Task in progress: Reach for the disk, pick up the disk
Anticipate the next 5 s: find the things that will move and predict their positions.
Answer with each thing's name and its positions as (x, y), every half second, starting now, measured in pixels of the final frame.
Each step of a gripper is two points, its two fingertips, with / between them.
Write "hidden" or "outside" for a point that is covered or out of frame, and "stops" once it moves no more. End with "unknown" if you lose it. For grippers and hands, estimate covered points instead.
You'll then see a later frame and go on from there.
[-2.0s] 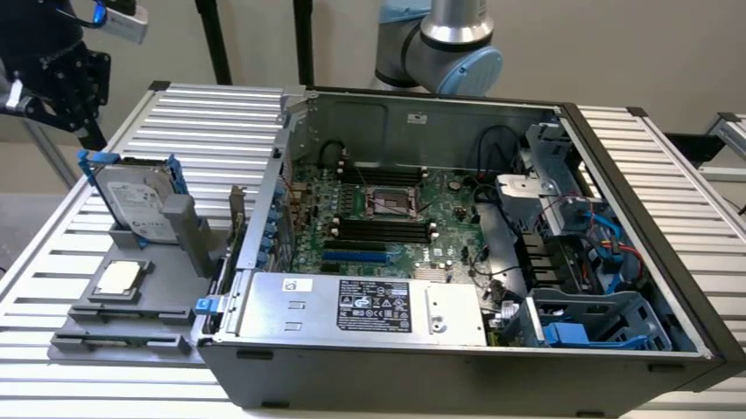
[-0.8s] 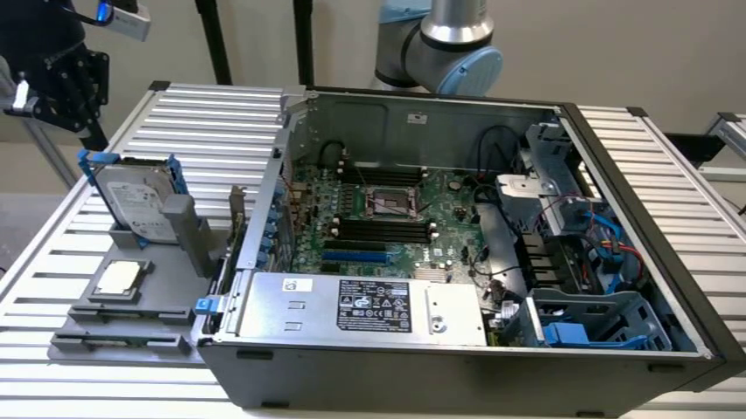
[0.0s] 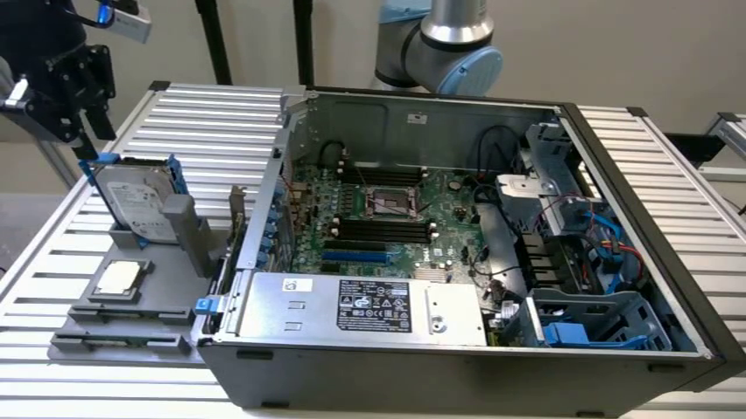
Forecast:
black robot gripper: (87, 159)/(107, 139) (90, 166)/(111, 143) (93, 172)/(114, 147) (96, 178)/(117, 152) (99, 183)/(119, 157) (103, 188)/(122, 162) (105, 191)/(124, 166) (107, 193)/(124, 167) (108, 193)/(124, 169) stops

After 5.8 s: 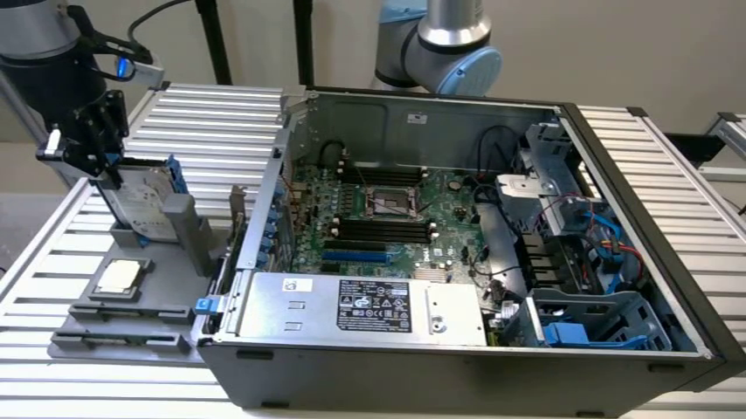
hard disk in blue caddy: (143, 201) (143, 202) (143, 202) (143, 203) (143, 203) (143, 203) (142, 203) (141, 202) (139, 195) (136, 185) (133, 171)
black robot gripper: (111, 189)/(118, 176) (110, 189)/(117, 176) (110, 190)/(117, 177) (109, 190)/(116, 177) (109, 190)/(116, 177) (109, 191)/(116, 178) (108, 191)/(115, 178) (108, 190)/(115, 177) (104, 183)/(111, 170) (99, 171)/(106, 159) (93, 156)/(101, 144)

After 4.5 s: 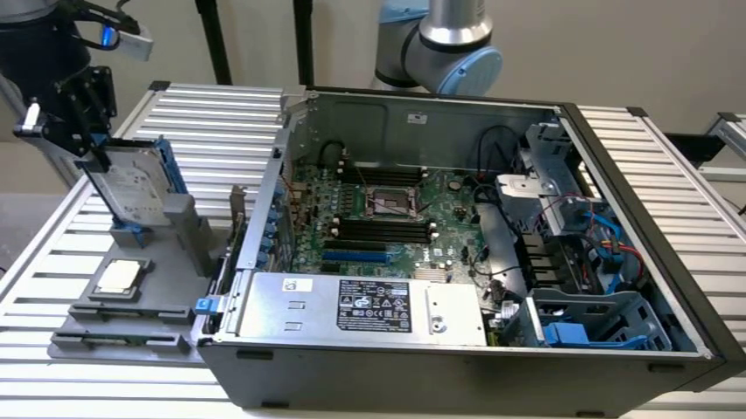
hard disk in blue caddy: (136, 185) (133, 171) (130, 157) (131, 142) (138, 125) (145, 108) (153, 91) (160, 73) (179, 69) (198, 66) (217, 62)
black robot gripper: (99, 171)/(106, 159) (93, 156)/(101, 144) (87, 141)/(95, 129) (86, 124)/(94, 112) (93, 104)/(101, 93) (99, 85)/(107, 74) (106, 66)/(113, 55) (112, 47)/(119, 36) (131, 40)/(137, 29) (149, 33)/(155, 23) (168, 26)/(174, 16)

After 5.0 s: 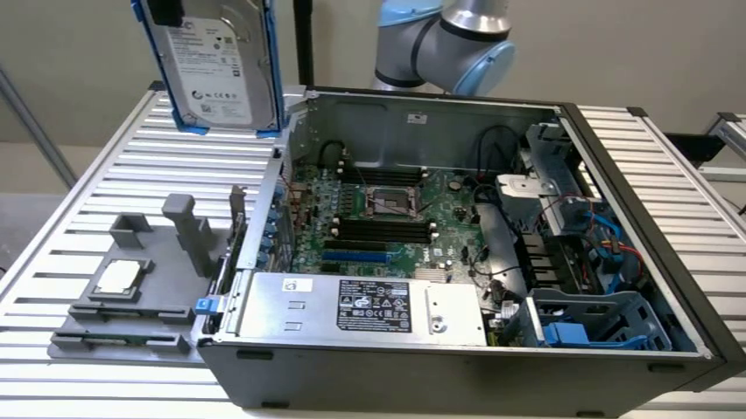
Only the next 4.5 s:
hard disk in blue caddy: (217, 62) (235, 65) (257, 69) (279, 72) (301, 76) (320, 80) (337, 84) (358, 90) (381, 96) (403, 102)
black robot gripper: (168, 26)/(174, 16) (190, 29)/(195, 20) (214, 33)/(218, 23) (238, 36)/(241, 26) (262, 41)/(264, 31) (282, 46)/(284, 36) (300, 51)/(302, 40) (323, 58)/(325, 46) (348, 66)/(350, 53) (373, 73)/(374, 61)

